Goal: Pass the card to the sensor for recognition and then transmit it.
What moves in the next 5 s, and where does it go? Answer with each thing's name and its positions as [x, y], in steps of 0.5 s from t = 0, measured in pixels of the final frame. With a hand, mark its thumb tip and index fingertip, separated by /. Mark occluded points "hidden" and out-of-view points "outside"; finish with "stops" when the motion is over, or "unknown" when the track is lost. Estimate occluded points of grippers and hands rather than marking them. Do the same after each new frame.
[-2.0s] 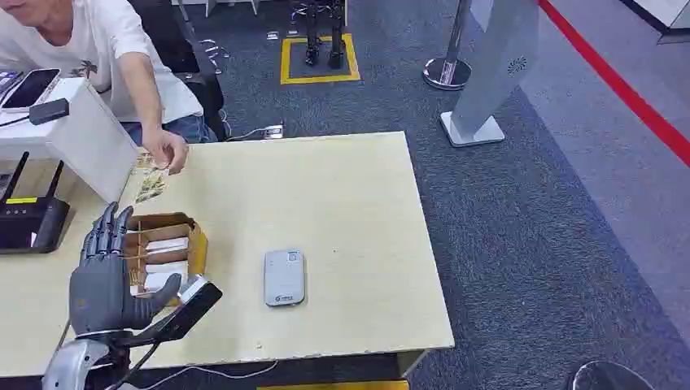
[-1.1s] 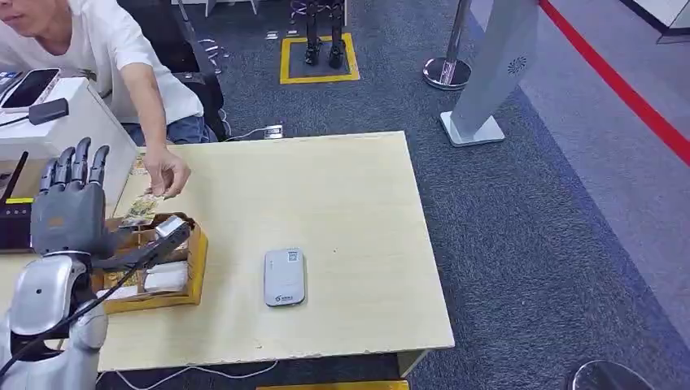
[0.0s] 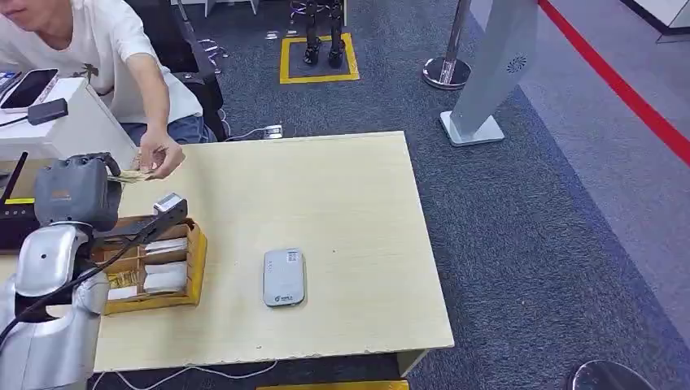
yellow-green printed card: [128, 177] [132, 184] [182, 205] [232, 225] [247, 241] [263, 257] [278, 273] [282, 277] [286, 282] [265, 267] [207, 225]
robot hand: [114, 183]/[116, 172] [122, 183]/[128, 173] [173, 203]/[180, 194] [224, 223]/[231, 215] [240, 238]/[247, 231] [256, 254]/[262, 246] [272, 269]/[278, 261] [274, 274]/[280, 266] [276, 279]/[283, 272] [255, 265]/[261, 257] [198, 224]/[205, 216]
human hand: [146, 170]/[150, 178] [158, 164]/[158, 181] [147, 163]/[149, 177] [135, 163]/[140, 172] [137, 162]/[142, 172] [140, 161]/[144, 172] [142, 161]/[146, 172] [143, 161]/[146, 172] [143, 161]/[146, 172] [148, 158]/[151, 170] [160, 150]/[163, 163]

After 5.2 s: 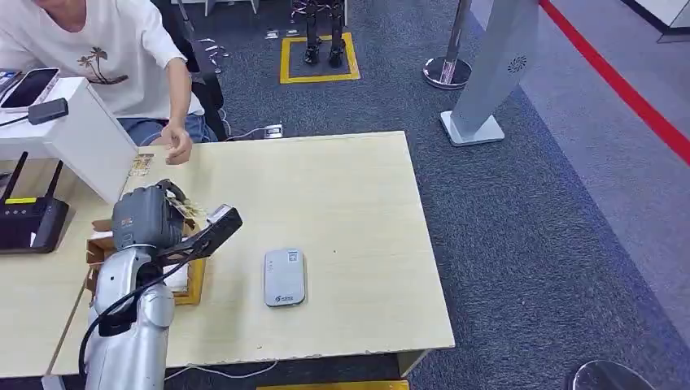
yellow-green printed card: [183, 208] [125, 188] [80, 178] [87, 167] [119, 156] [144, 159] stops
robot hand: [176, 208]/[182, 199] [116, 189]/[123, 179] [70, 181]/[75, 170] [79, 184]/[56, 155] [112, 189]/[52, 135] [146, 223]/[109, 163] [165, 284]/[154, 213] [152, 319]/[151, 246] [139, 354]/[149, 279] [152, 343]/[158, 269] [164, 331]/[168, 260]
human hand: [165, 148]/[168, 161] [132, 172]/[155, 176] [88, 169]/[103, 180] [88, 156]/[103, 163] [121, 143]/[128, 151] [144, 149]/[150, 158] [139, 157]/[145, 168] [140, 160]/[145, 172] stops

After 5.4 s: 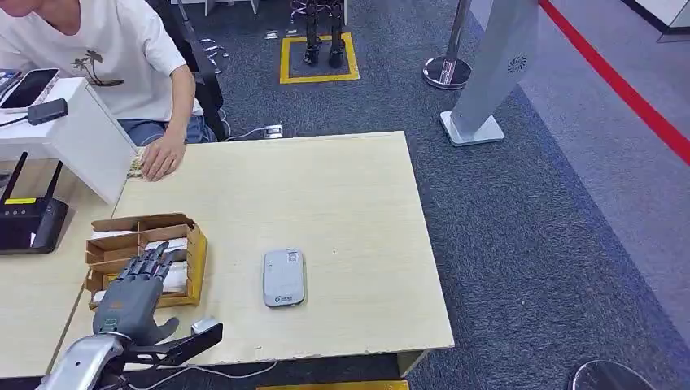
robot hand: [175, 321]/[176, 252] [161, 321]/[161, 253] [147, 321]/[145, 253] [155, 304]/[149, 238] [167, 298]/[161, 231] [173, 298]/[168, 233] [172, 309]/[167, 243] [171, 320]/[166, 254] [168, 326]/[165, 260] [164, 327]/[162, 259] [161, 328]/[160, 259]

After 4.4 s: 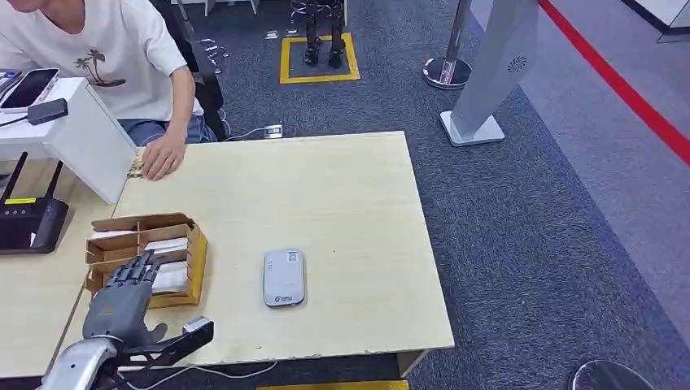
golden-brown printed card: [122, 281] [122, 281] [122, 281] [122, 282] [125, 285] [157, 285] [161, 276] [138, 231] [97, 198] [92, 179] [118, 163]
robot hand: [164, 326]/[163, 259] [162, 328]/[160, 259] [157, 328]/[158, 265] [148, 316]/[152, 283] [141, 304]/[143, 291] [146, 288]/[148, 279] [150, 278]/[152, 269] [121, 236]/[122, 227] [77, 203]/[78, 194] [73, 184]/[75, 175] [102, 184]/[75, 144]
human hand: [140, 165]/[144, 176] [140, 165]/[144, 176] [140, 165]/[145, 176] [141, 165]/[146, 176] [142, 165]/[147, 176] [148, 167]/[156, 181] [187, 224]/[212, 237] [185, 211]/[206, 223] [137, 179]/[139, 197] [101, 169]/[101, 180] [121, 157]/[126, 161]

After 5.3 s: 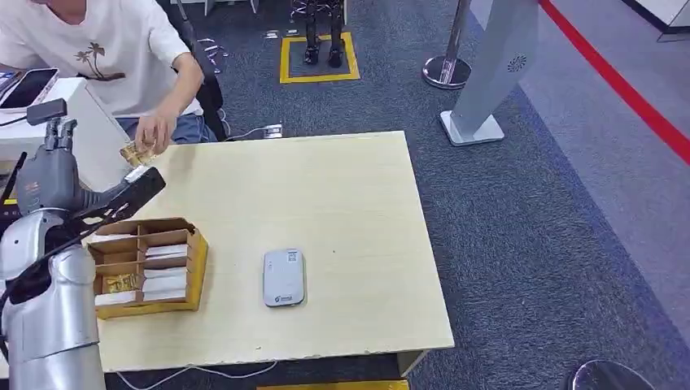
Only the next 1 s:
robot hand: [122, 186]/[73, 123] [157, 223]/[86, 176] [183, 262]/[112, 204]
human hand: [139, 148]/[148, 149] [137, 155]/[141, 163] [130, 167]/[140, 172]

